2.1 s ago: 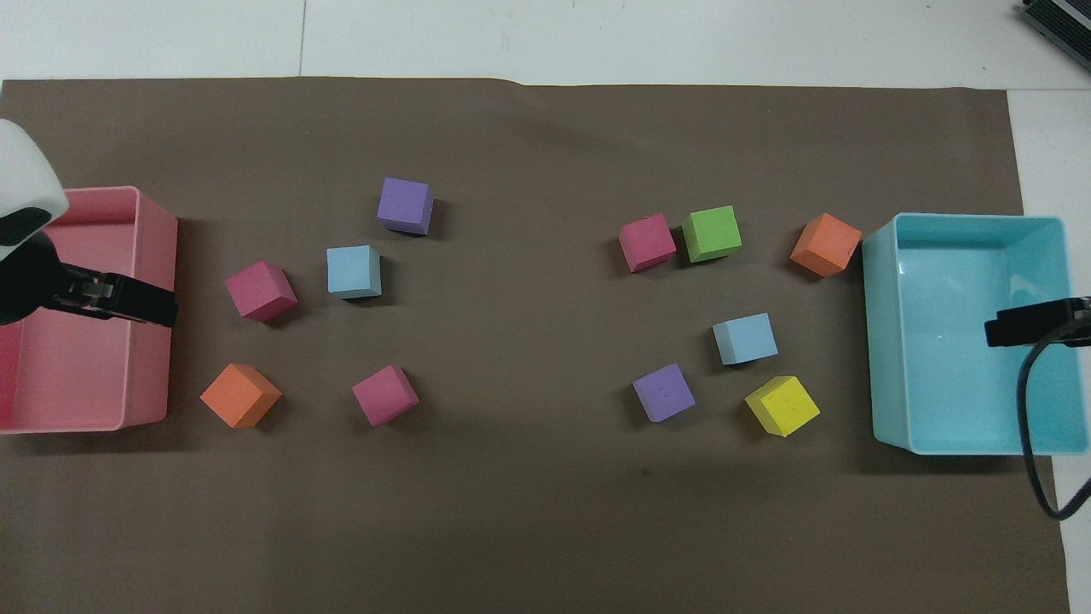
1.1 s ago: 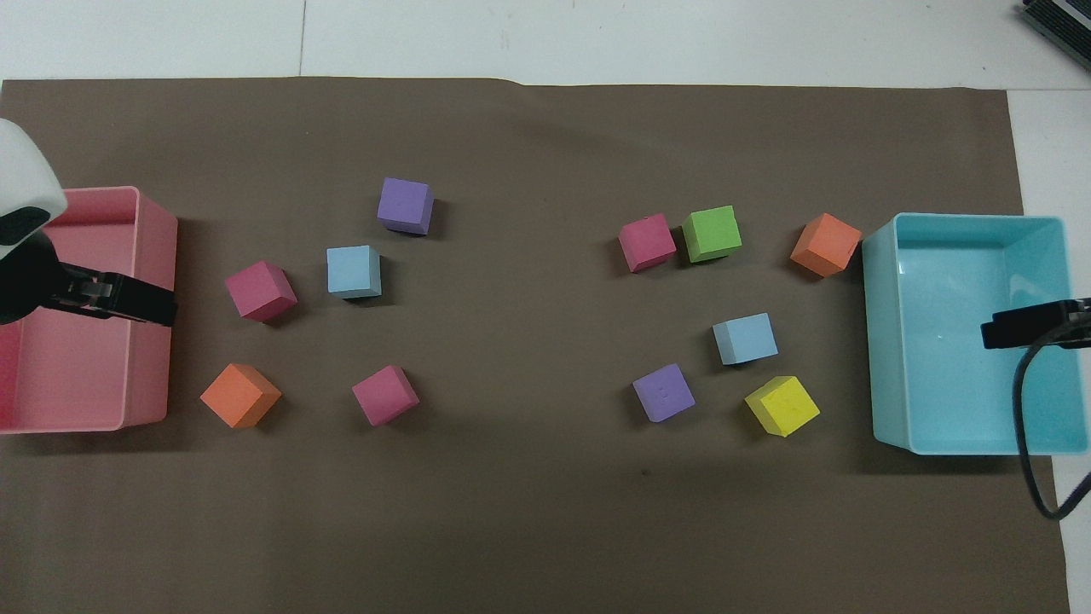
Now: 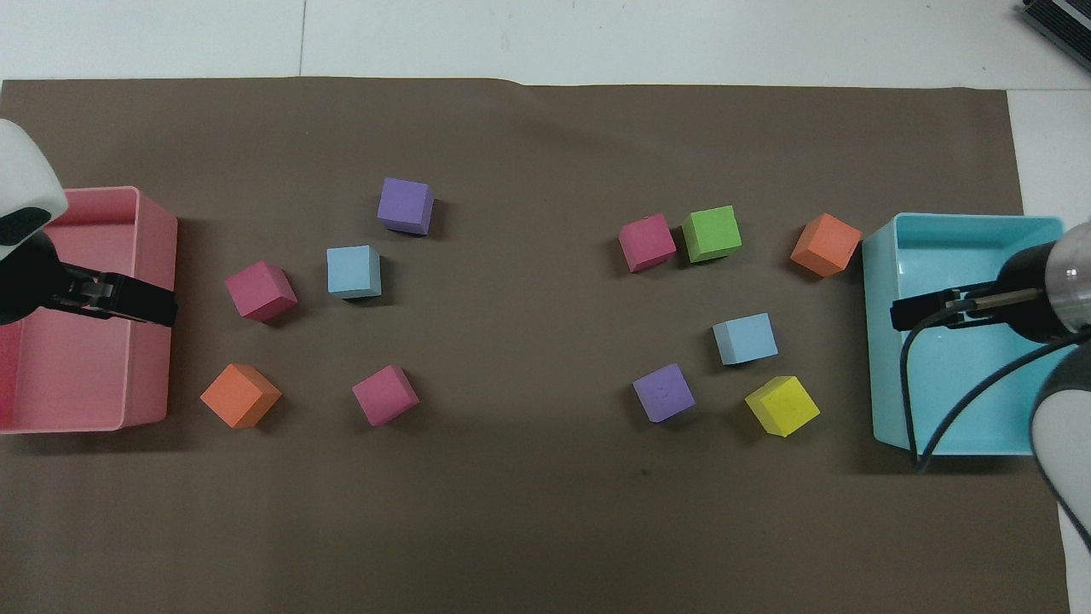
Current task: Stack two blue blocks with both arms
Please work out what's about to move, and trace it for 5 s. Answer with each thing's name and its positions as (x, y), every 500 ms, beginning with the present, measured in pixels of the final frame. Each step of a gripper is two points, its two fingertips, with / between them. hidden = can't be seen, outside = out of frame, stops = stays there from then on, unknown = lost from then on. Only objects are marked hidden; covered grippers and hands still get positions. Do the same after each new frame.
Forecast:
light blue block: (745, 338) (745, 338) (745, 338) (745, 338) hidden (743, 338) (743, 338) (745, 326) (724, 311) (654, 312) (607, 314)
robot's right gripper: (988, 306)/(902, 316) (858, 287)/(785, 302) (790, 305)/(729, 319) (783, 320)/(724, 333) (766, 328)/(709, 340) (762, 333)/(708, 347) (754, 335)/(720, 346) (761, 314)/(725, 323) (760, 302)/(720, 310) (648, 319)/(606, 323) (565, 312)/(526, 314)

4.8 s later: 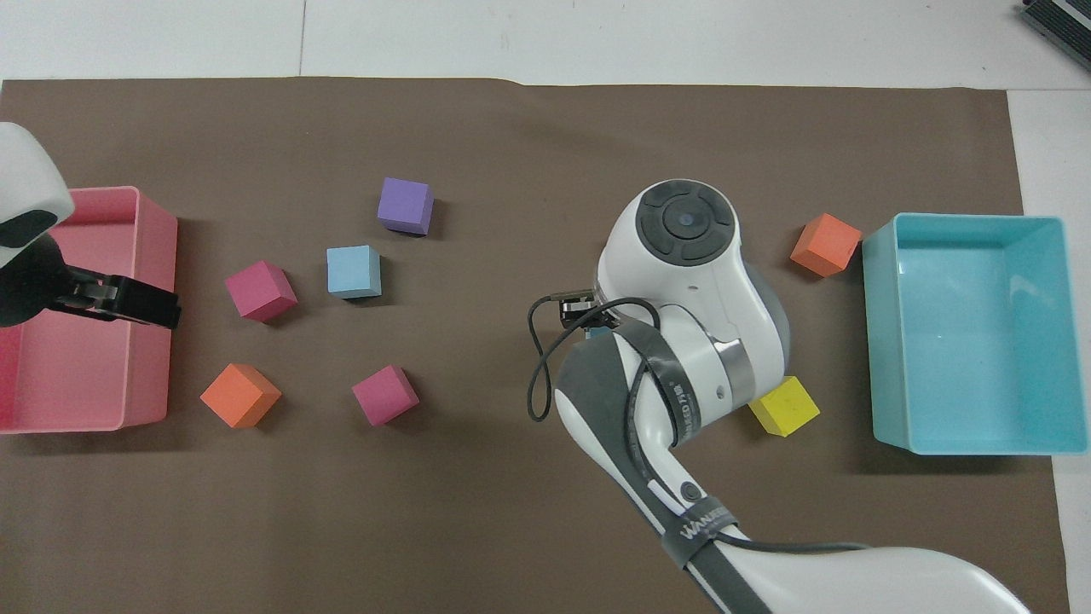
light blue block: (607, 314) hidden hidden hidden hidden hidden (522, 312) stops
robot's left gripper: (167, 314)/(70, 300) (167, 314)/(70, 300) (167, 314)/(70, 300) (167, 314)/(70, 300) (167, 313)/(70, 299) (167, 311)/(70, 297) (196, 283)/(103, 268) (259, 274)/(177, 262) (336, 269)/(264, 265) (371, 270)/(308, 269) (381, 273)/(322, 275)
robot's right gripper: (599, 316)/(558, 318) (543, 318)/(504, 320) (537, 309)/(500, 310) (540, 314)/(503, 316) (539, 313)/(502, 318) (550, 311)/(491, 318) (580, 269)/(516, 270) (595, 274)/(533, 263) (585, 273)/(538, 261) (566, 290)/(553, 286) (560, 303)/(560, 303)

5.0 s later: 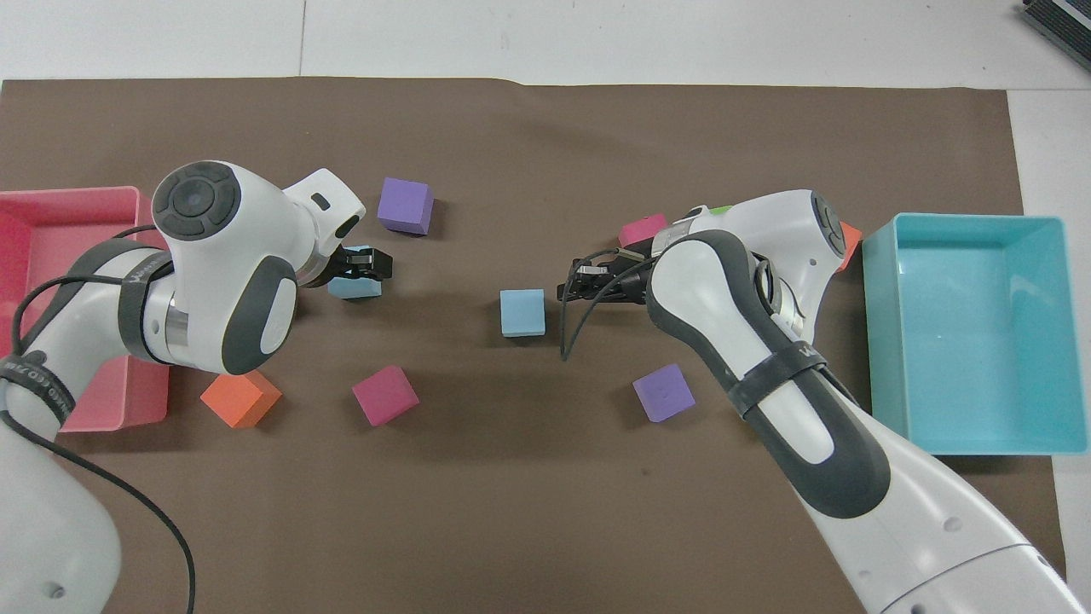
light blue block: (353, 271) (353, 271) (349, 268) (349, 268) (382, 275) hidden hidden hidden hidden hidden hidden
robot's left gripper: (381, 272)/(321, 274) (384, 275)/(326, 277) (369, 270)/(331, 272) (370, 271)/(330, 273) (435, 281)/(394, 283) (518, 299)/(478, 303) (536, 300)/(499, 305) (541, 306)/(503, 310) (539, 308)/(501, 312) stops

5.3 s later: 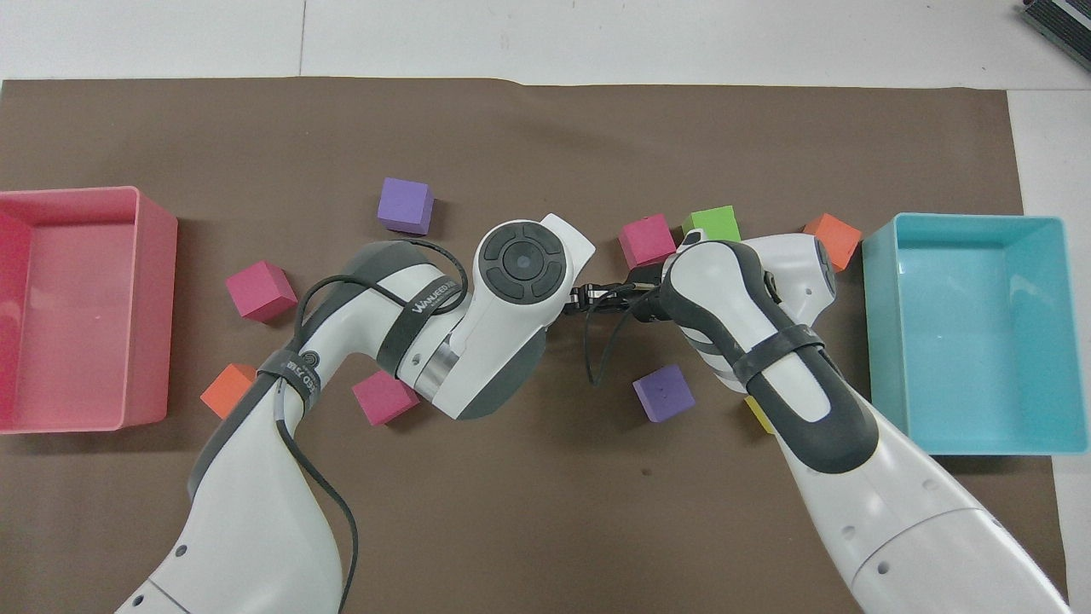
robot's left gripper: (546, 307)/(495, 312) (545, 300)/(478, 308) (481, 323)/(408, 325) (338, 321)/(253, 311) (236, 284)/(142, 278) (156, 290)/(57, 279) (155, 293)/(56, 281) (155, 295)/(56, 284) (147, 296)/(48, 286) stops
robot's right gripper: (561, 306)/(561, 306) (562, 303)/(562, 303) (587, 292)/(586, 292) (670, 270)/(657, 272) (795, 258)/(737, 270) (854, 265)/(788, 265) (919, 276)/(842, 273) (987, 304)/(900, 301) (1049, 321)/(957, 314) (1084, 319)/(985, 312) outside/(997, 308)

